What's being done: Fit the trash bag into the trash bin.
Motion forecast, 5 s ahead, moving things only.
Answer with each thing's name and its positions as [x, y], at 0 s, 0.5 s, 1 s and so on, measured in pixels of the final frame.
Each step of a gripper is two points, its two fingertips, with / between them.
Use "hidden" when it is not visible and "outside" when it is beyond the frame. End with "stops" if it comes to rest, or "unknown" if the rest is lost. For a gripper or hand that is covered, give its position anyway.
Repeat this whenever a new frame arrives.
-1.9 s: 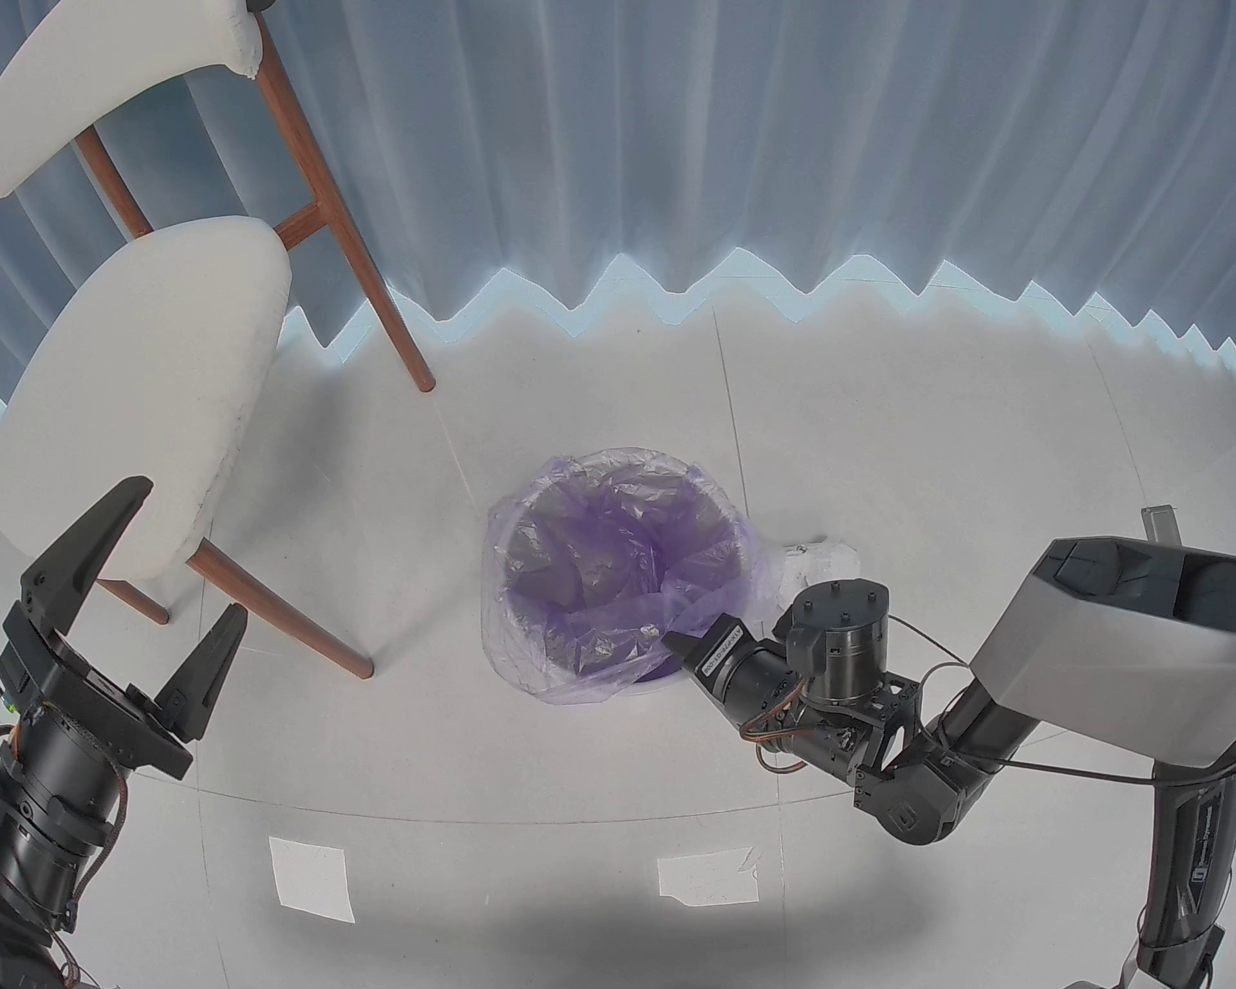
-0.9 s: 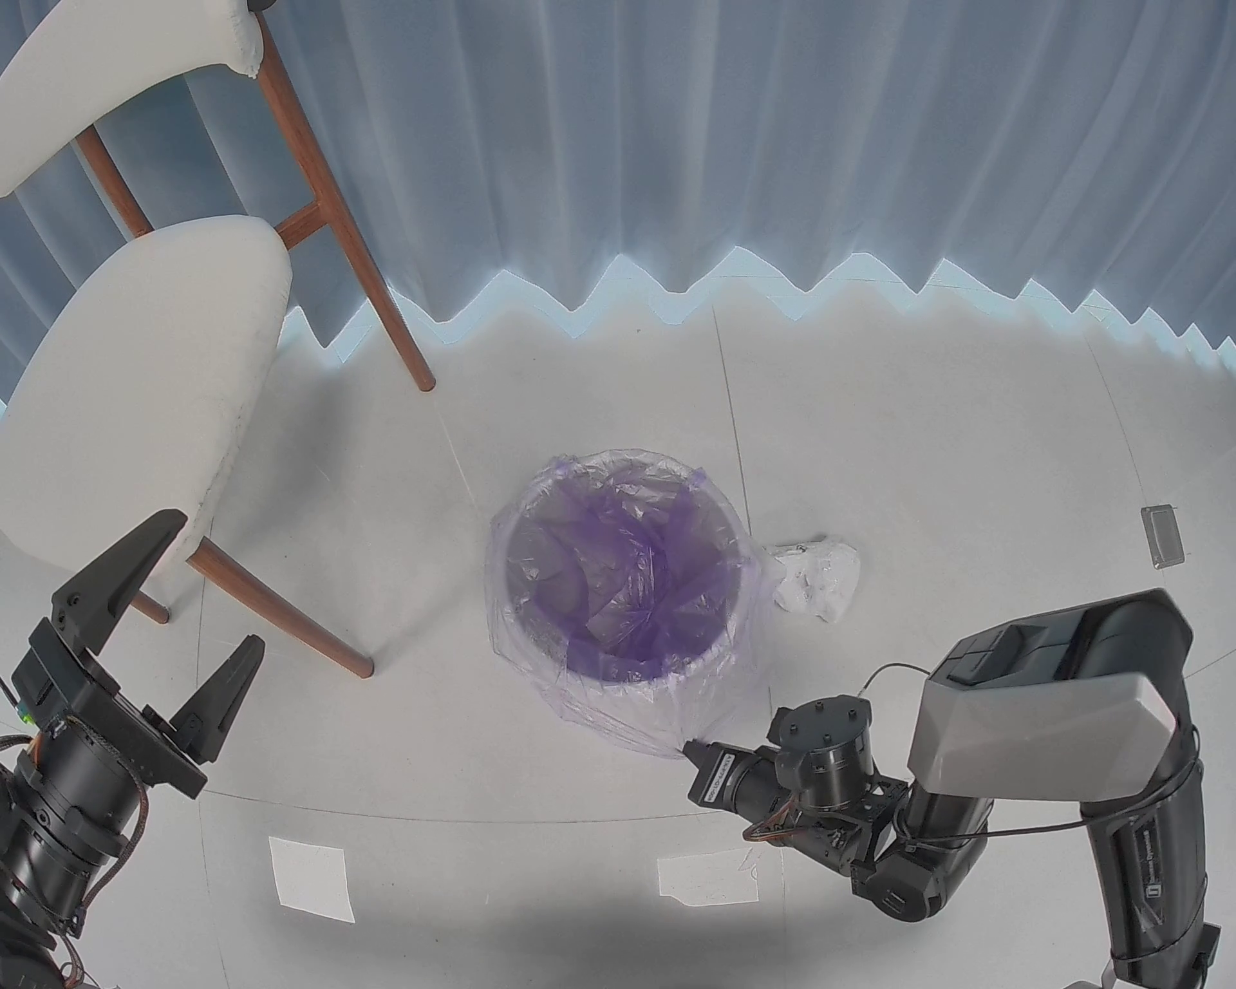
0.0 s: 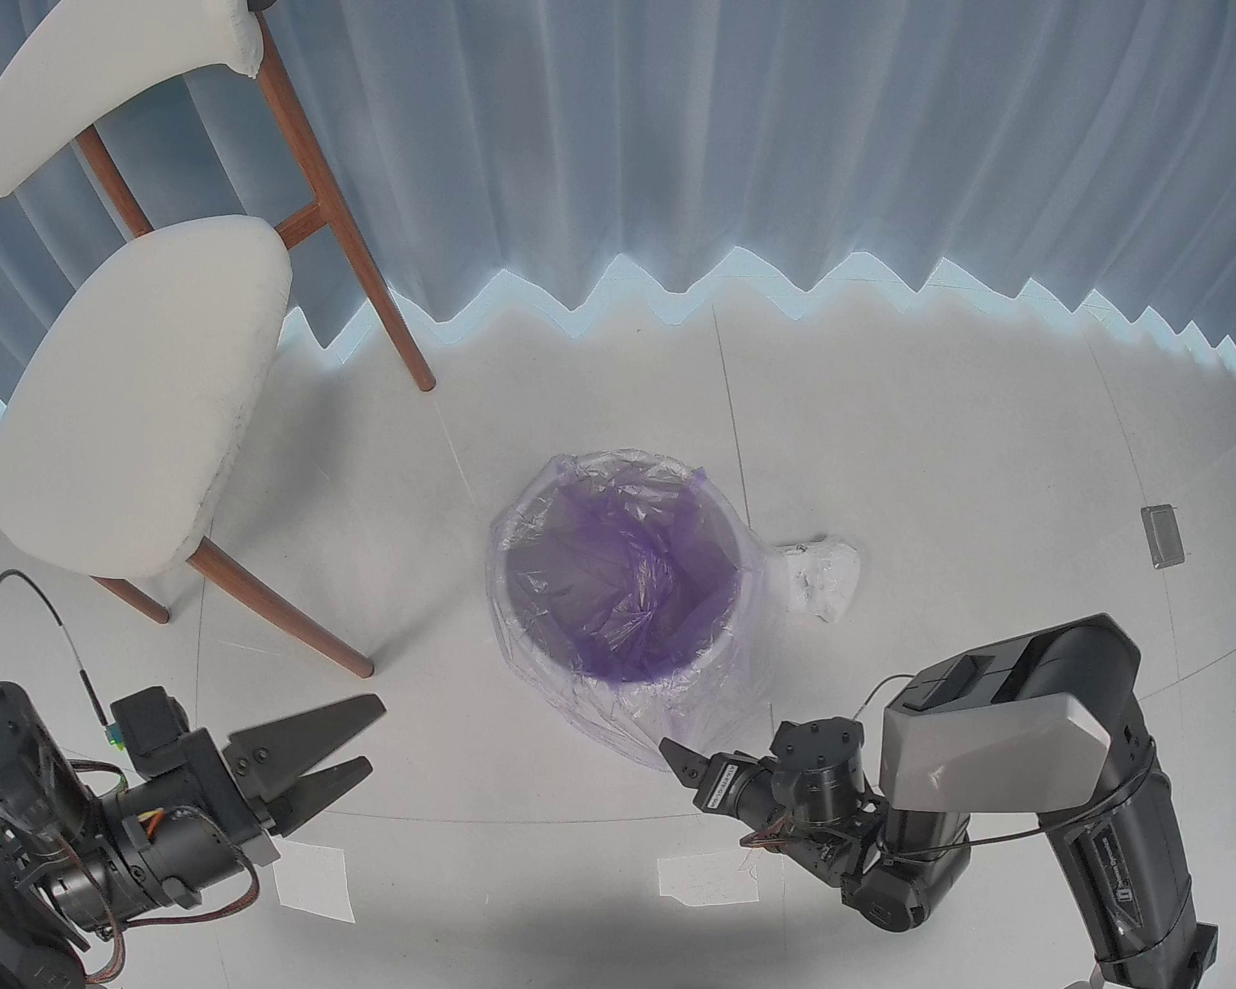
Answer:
robot's left gripper: [366, 762]/[376, 710] [423, 793]/[501, 786] [438, 740]/[507, 717] [450, 702]/[507, 664] [466, 691]/[511, 661] [493, 660]/[495, 658] [487, 668]/[490, 667] [478, 655]/[481, 653] [417, 657]/[420, 655] [344, 620]/[347, 617] [292, 595]/[294, 592]
robot's right gripper: [670, 747]/[738, 761] [740, 725]/[809, 754] [770, 691]/[837, 728] [777, 683]/[843, 722] [780, 680]/[845, 719] [783, 680]/[849, 719] [805, 675]/[867, 717] [847, 625]/[896, 674] [790, 596]/[838, 642] [769, 607]/[773, 611] [738, 617]/[743, 621]

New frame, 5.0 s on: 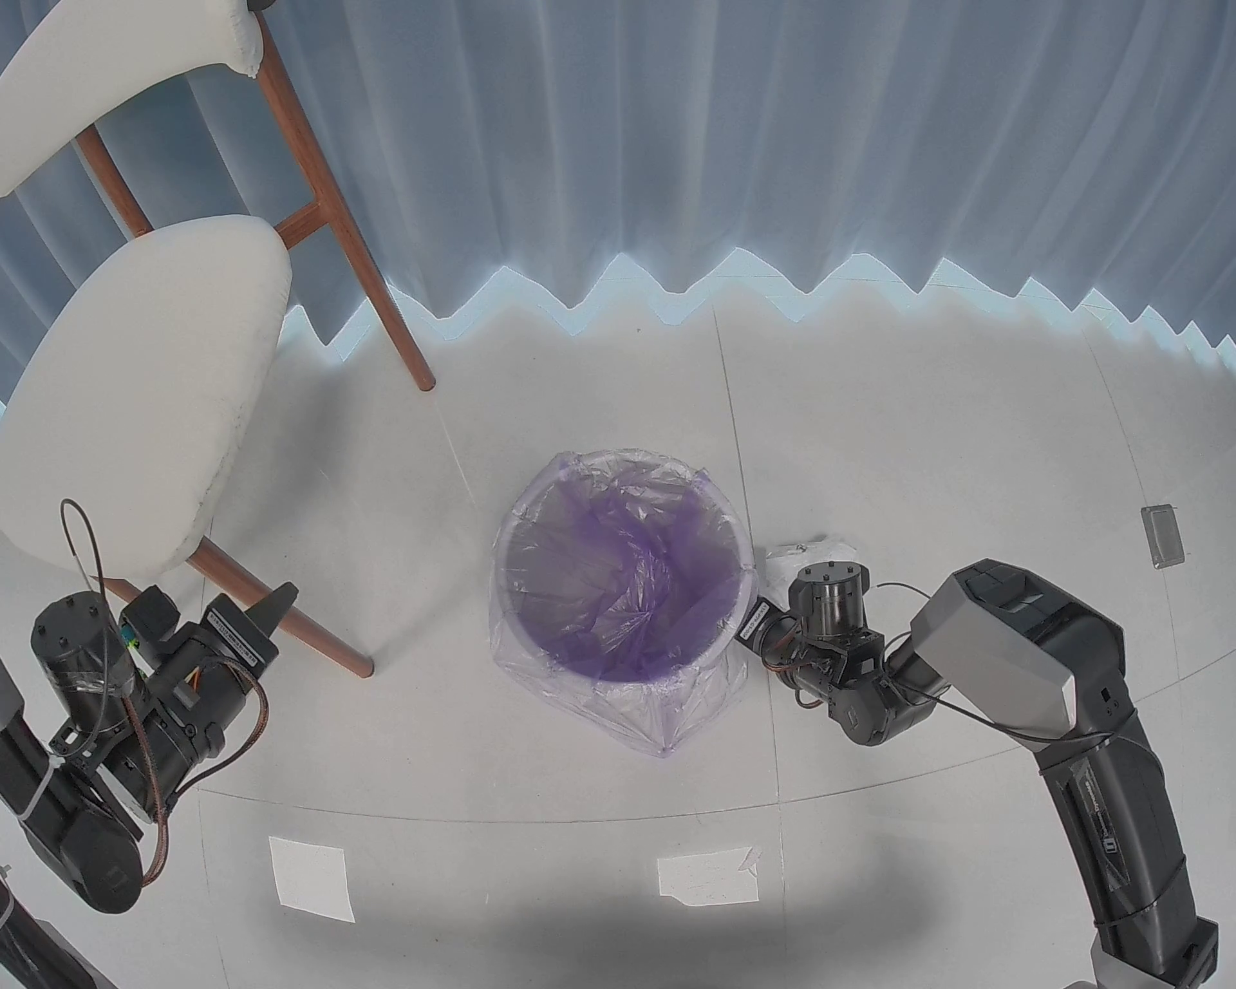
purple trash bag: [626, 589] [626, 589] [626, 589] [626, 589] [626, 589] [619, 586] [612, 583] [641, 637] [695, 730] [725, 737] [755, 744]
round white trash bin: [624, 572] [624, 572] [624, 572] [624, 572] [624, 572] [621, 570] [617, 569] [651, 627] [709, 724] [732, 741] [755, 757]
robot's left gripper: [292, 595]/[294, 592] [254, 587]/[255, 584] [213, 606]/[214, 603] [155, 636]/[156, 633] [123, 625]/[124, 623] [112, 623]/[114, 620] [110, 624]/[112, 622] [112, 624]/[113, 621] [173, 650]/[174, 649] [334, 704]/[335, 703] [429, 713]/[431, 711]
robot's right gripper: [738, 617]/[743, 621] [759, 628]/[815, 672] [857, 679]/[921, 718] [857, 660]/[921, 687] [767, 609]/[841, 660] [689, 598]/[771, 649] [697, 627]/[707, 633] [748, 605]/[761, 606] [790, 629]/[797, 621] [805, 658]/[810, 644] [781, 624]/[786, 610]

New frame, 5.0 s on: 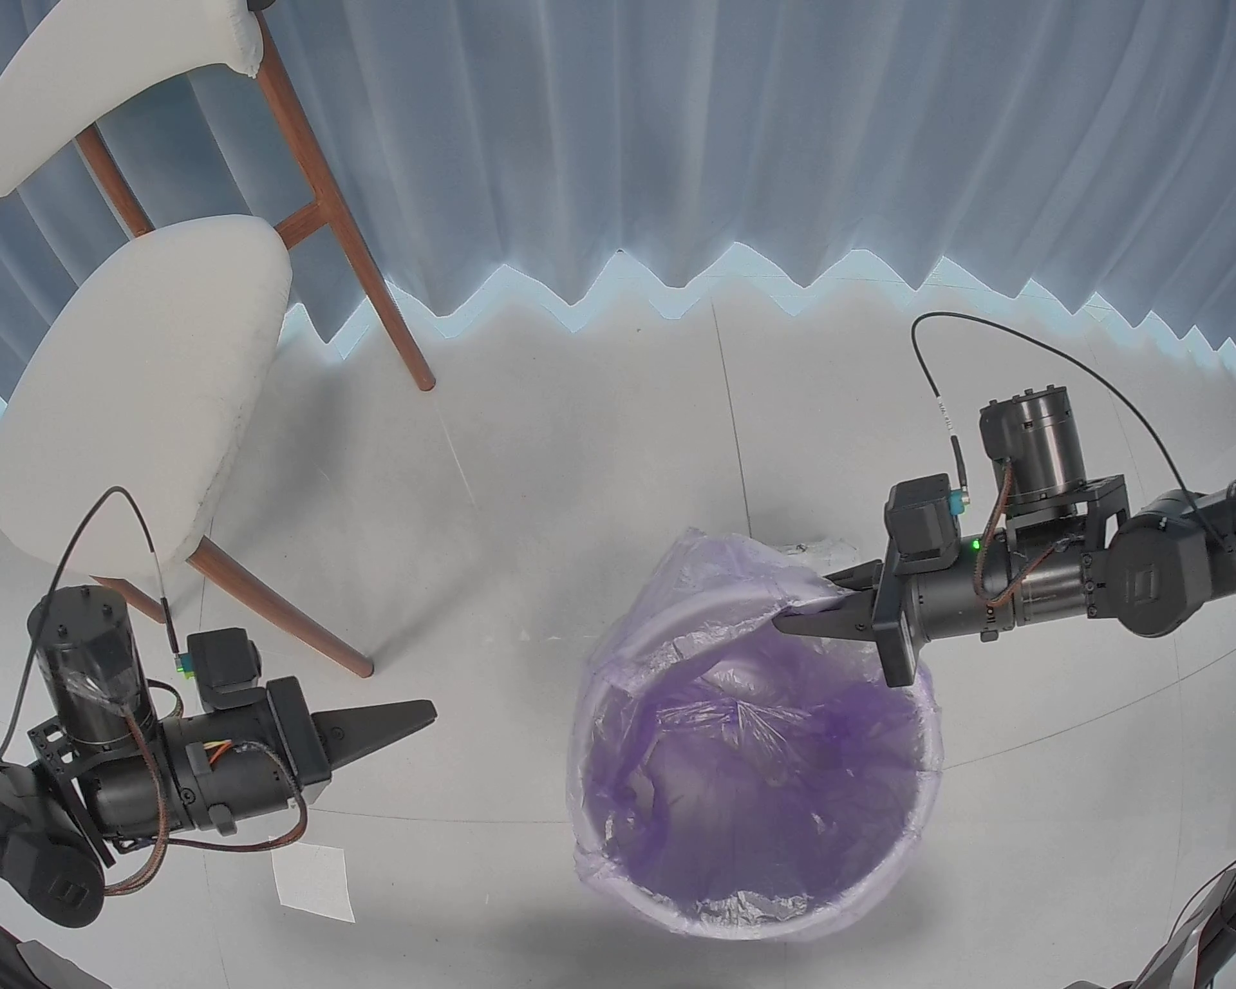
purple trash bag: [755, 744] [725, 733] [694, 723] [670, 715] stops
round white trash bin: [755, 757] [725, 743] [694, 728] [670, 717] stops
robot's left gripper: [429, 713]/[431, 711] [375, 620]/[376, 616] [336, 612]/[337, 609] [367, 642]/[368, 639] [423, 691]/[426, 690] [493, 716]/[496, 715] [468, 721]/[523, 717] [482, 713]/[542, 708] [488, 716]/[550, 707] [491, 692]/[556, 675] [474, 689]/[546, 684]
robot's right gripper: [781, 624]/[786, 610] [715, 605]/[720, 594] [687, 627]/[699, 607] [716, 596]/[754, 540] [937, 525]/[978, 492] [1065, 538]/[1103, 515] [1072, 569]/[1111, 543] [1072, 574]/[1111, 547] [1071, 576]/[1111, 549] [1072, 578]/[1113, 552] [1071, 585]/[1112, 559]

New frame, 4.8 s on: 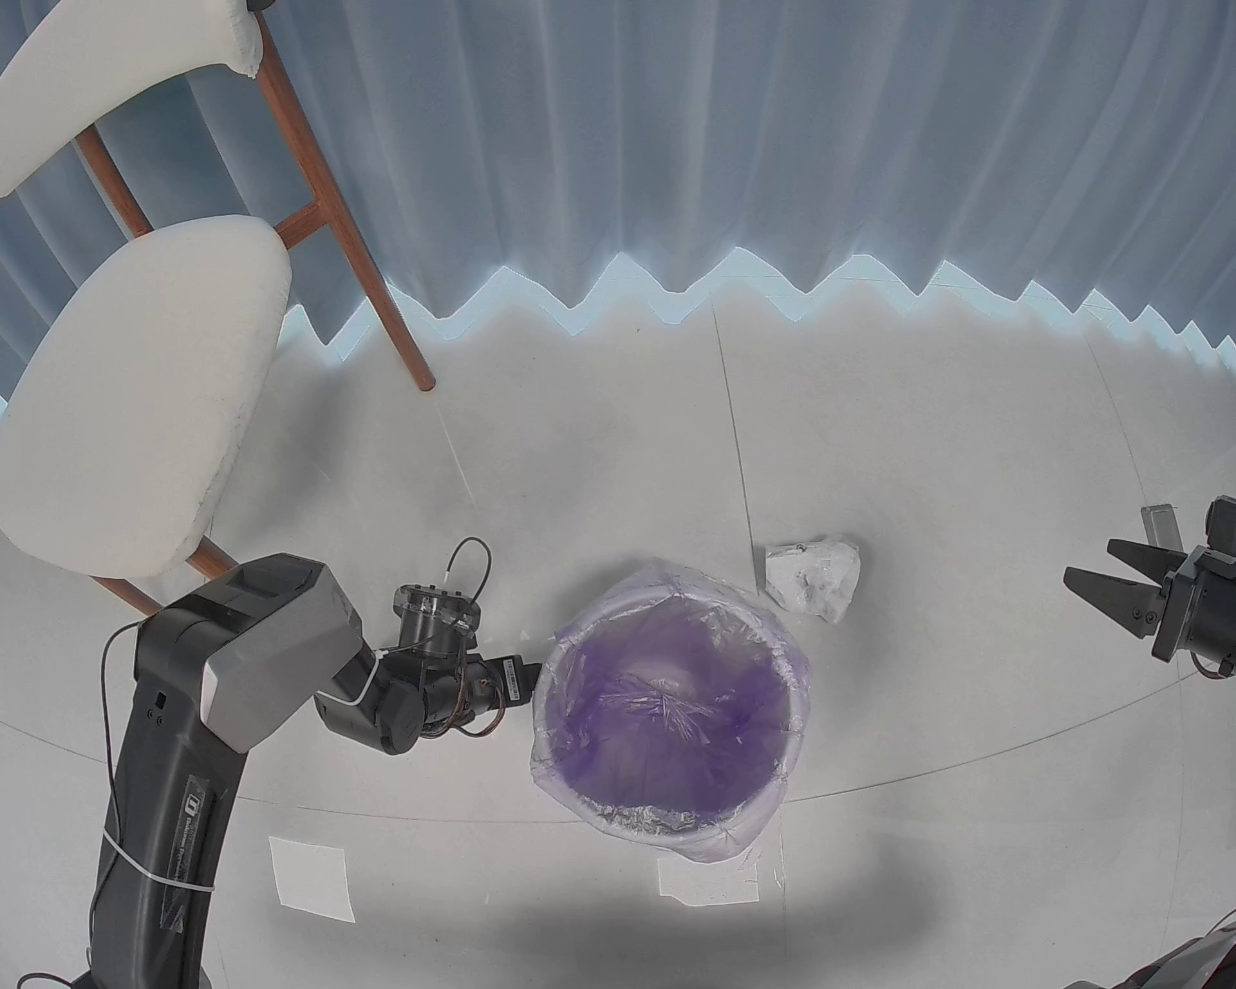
purple trash bag: [670, 711] [676, 712] [681, 713] [684, 715] [688, 717] [687, 693] [685, 664] [684, 643] [690, 632] [697, 620] [697, 620]
round white trash bin: [670, 717] [676, 717] [680, 717] [683, 717] [686, 717] [686, 692] [685, 660] [684, 638] [690, 624] [697, 610] [697, 610]
crumpled white wrapper: [813, 578] [813, 578] [813, 578] [813, 578] [813, 578] [811, 560] [809, 538] [807, 525] stops
robot's left gripper: [483, 684]/[552, 672] [464, 699]/[536, 693] [495, 717]/[570, 711] [491, 728]/[569, 726] [456, 722]/[534, 719] [434, 749]/[511, 739] [453, 819]/[528, 812] [524, 769]/[599, 760] [546, 730]/[623, 715] [510, 713]/[586, 693] [448, 715]/[527, 692]
robot's right gripper: [1072, 580]/[1113, 555] [1072, 588]/[1113, 561] [1073, 588]/[1114, 561] [1074, 587]/[1115, 561] [1079, 581]/[1121, 557] [1079, 594]/[1120, 569] [1080, 616]/[1121, 589] [1083, 621]/[1124, 594] [1085, 615]/[1125, 589] [1086, 614]/[1126, 590] [1086, 627]/[1128, 609]

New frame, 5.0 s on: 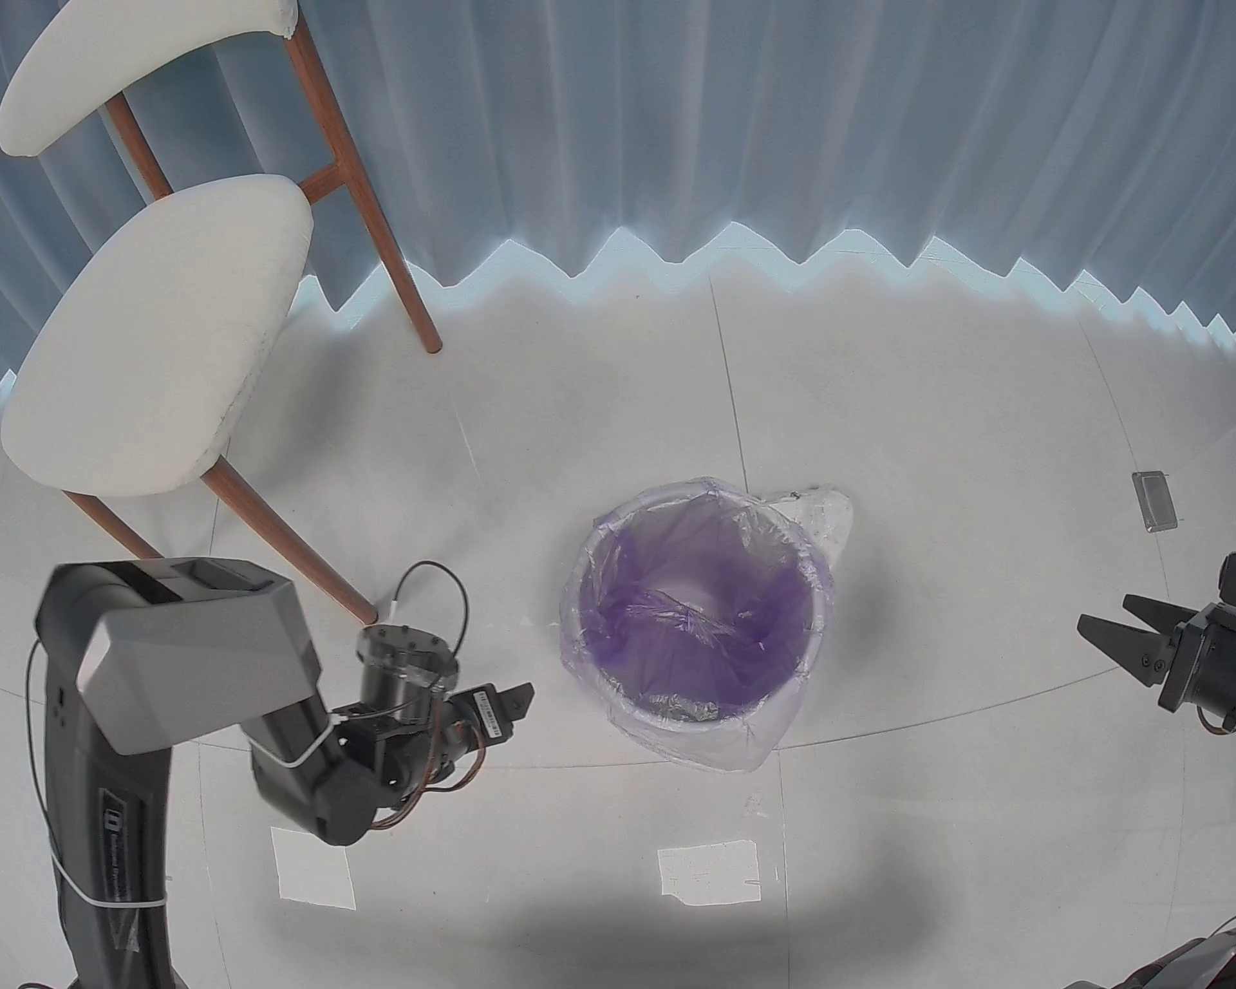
purple trash bag: [697, 620] [699, 655] [700, 690] [701, 730] [703, 782] stops
round white trash bin: [697, 610] [699, 650] [700, 689] [701, 732] [703, 788] stops
crumpled white wrapper: [807, 525] [811, 553] [814, 581] [819, 610] [821, 653] [821, 657] [821, 663] [821, 668] [881, 654] [930, 662] [888, 728]
robot's left gripper: [448, 715]/[527, 692] [326, 737]/[404, 718] [240, 609]/[307, 589] [214, 603]/[281, 623] [154, 684]/[216, 735] [90, 813]/[165, 863] [73, 824]/[160, 882] [56, 822]/[145, 875] [48, 820]/[135, 868] stops
robot's right gripper: [1086, 627]/[1128, 609] [1093, 685]/[1137, 675] [1078, 728]/[1123, 720] [1006, 656]/[1060, 665] [884, 600]/[943, 613] [837, 635]/[898, 644] [814, 621]/[875, 630] [823, 637]/[844, 640] [876, 634]/[883, 635] [949, 582]/[956, 584] [919, 664]/[925, 662]

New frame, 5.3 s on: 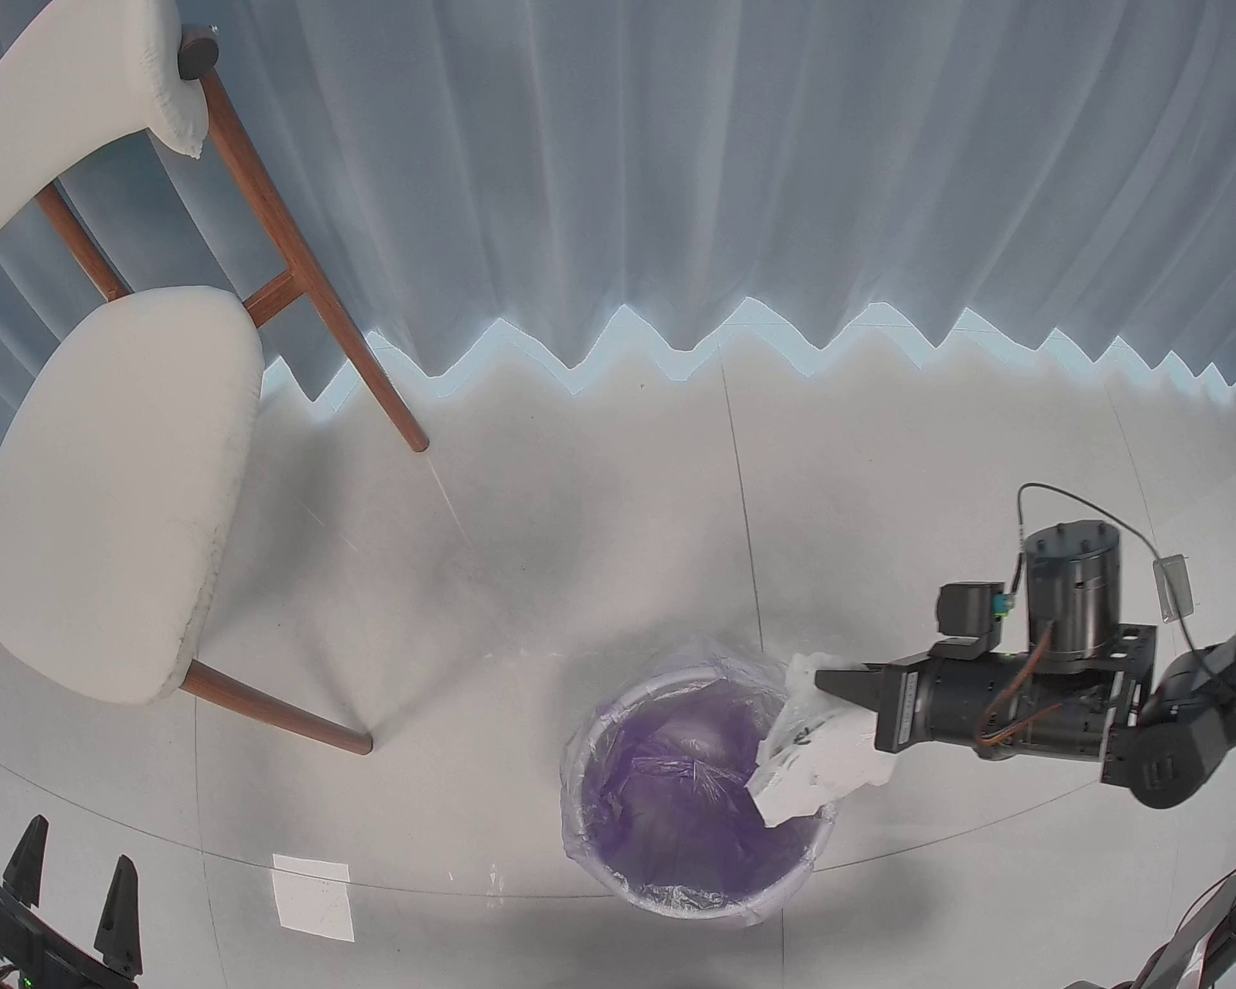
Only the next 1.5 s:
crumpled white wrapper: [819, 746] [757, 749] [739, 748] [722, 746]
robot's right gripper: [824, 681]/[832, 679] [758, 695]/[768, 693] [762, 612]/[839, 613] [1059, 504]/[1112, 528]

